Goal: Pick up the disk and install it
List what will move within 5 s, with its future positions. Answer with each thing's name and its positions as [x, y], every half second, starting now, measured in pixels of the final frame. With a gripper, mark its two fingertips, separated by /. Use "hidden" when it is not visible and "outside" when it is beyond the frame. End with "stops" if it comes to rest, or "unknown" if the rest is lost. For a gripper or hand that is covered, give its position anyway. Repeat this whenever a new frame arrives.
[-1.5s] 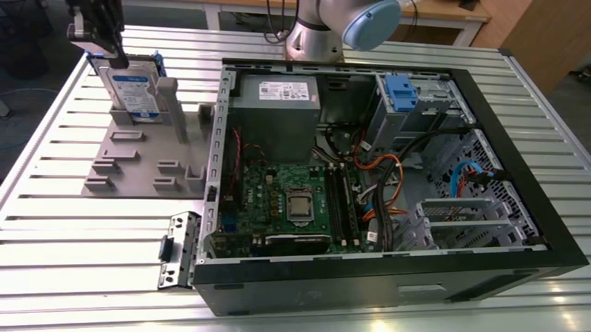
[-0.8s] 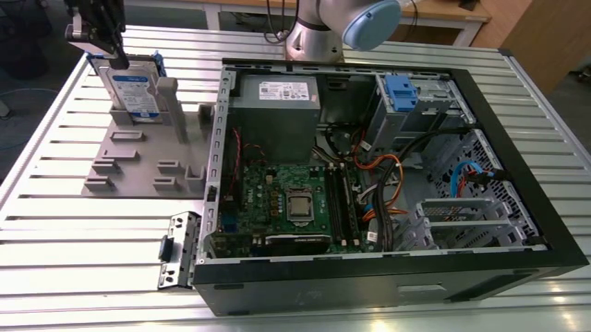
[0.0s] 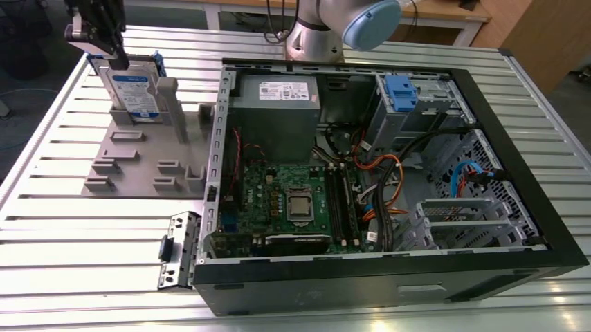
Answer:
gripper: [125, 69]/[125, 70] [127, 65]/[123, 74] [129, 61]/[121, 77] [129, 61]/[121, 77] [129, 61]/[121, 77] [128, 60]/[121, 76] [127, 58]/[120, 73] [127, 55]/[120, 70] [124, 53]/[116, 67] stops

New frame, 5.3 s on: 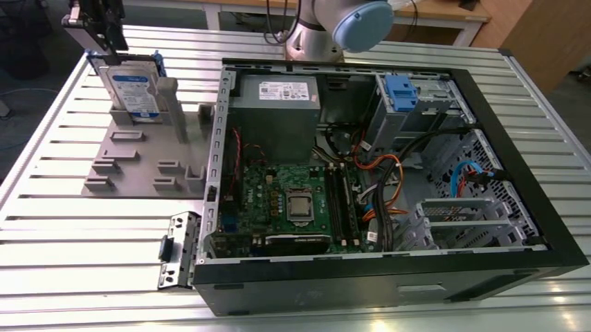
gripper: [125, 52]/[118, 66] [124, 57]/[117, 70] [124, 61]/[117, 75] [126, 65]/[119, 79] [128, 69]/[121, 83] [129, 72]/[123, 85] stops

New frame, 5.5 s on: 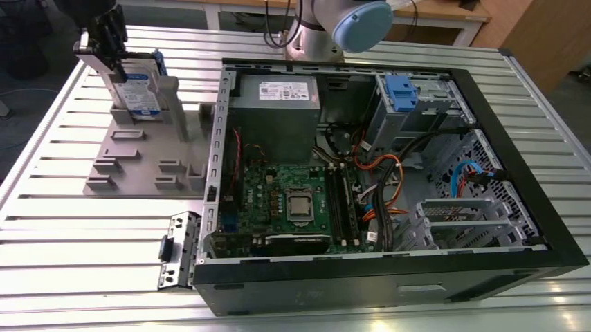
hard disk in blue caddy: [135, 86] [134, 84] [134, 82] [133, 80] [132, 77] [131, 76] [130, 73] [129, 71] [128, 69] [128, 66] [127, 64]
gripper: [127, 72]/[123, 82] [126, 70]/[122, 80] [126, 69]/[121, 78] [125, 66]/[120, 76] [124, 64]/[119, 74] [123, 61]/[118, 71] [121, 59]/[117, 69] [120, 56]/[116, 66] [119, 54]/[115, 64] [118, 52]/[113, 62] [117, 49]/[112, 59]

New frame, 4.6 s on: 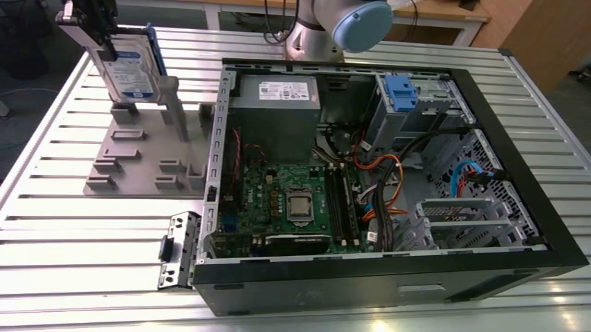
hard disk in blue caddy: [127, 65] [126, 63] [125, 61] [125, 59] [124, 57] [123, 54] [122, 52] [121, 50] [121, 47] [120, 45] [119, 43]
gripper: [118, 51]/[113, 61] [117, 49]/[112, 59] [116, 46]/[111, 56] [115, 43]/[109, 53] [113, 40]/[108, 50] [112, 37]/[107, 47] [111, 35]/[105, 44] [110, 32]/[104, 42] [109, 30]/[103, 40] [107, 27]/[102, 37] [106, 24]/[101, 34]

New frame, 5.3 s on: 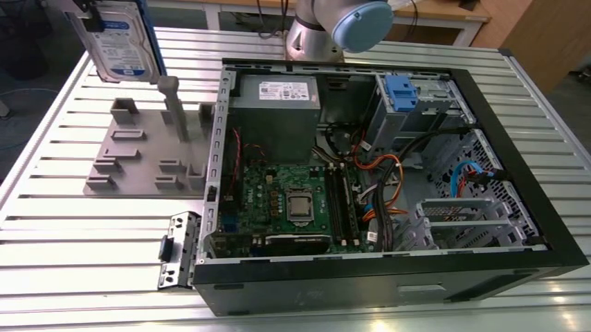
hard disk in blue caddy: [118, 41] [118, 39] [117, 37] [115, 34] [114, 32] [114, 30] [113, 27] [112, 25] [112, 23] [111, 21] [110, 18]
gripper: [105, 23]/[100, 32] [104, 20]/[98, 29] [103, 16]/[97, 26] [101, 13]/[95, 23] [100, 10]/[94, 20] [99, 7]/[93, 17] [98, 5]/[91, 14] [96, 2]/[90, 11] outside/[89, 9] outside/[87, 5] outside/[86, 2]

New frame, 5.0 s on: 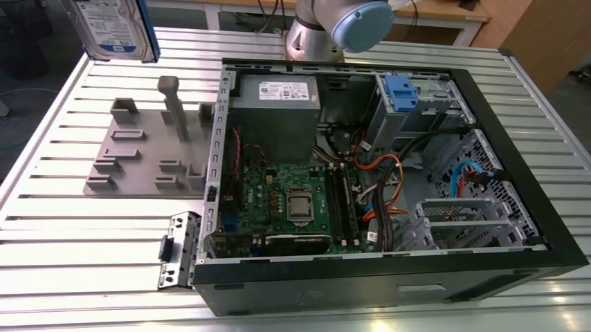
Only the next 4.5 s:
hard disk in blue caddy: [110, 18] [109, 16] [108, 14] [107, 12] [107, 10] [105, 8] [105, 6] [104, 4] stops
gripper: outside/[86, 2] outside outside outside outside outside outside outside outside outside

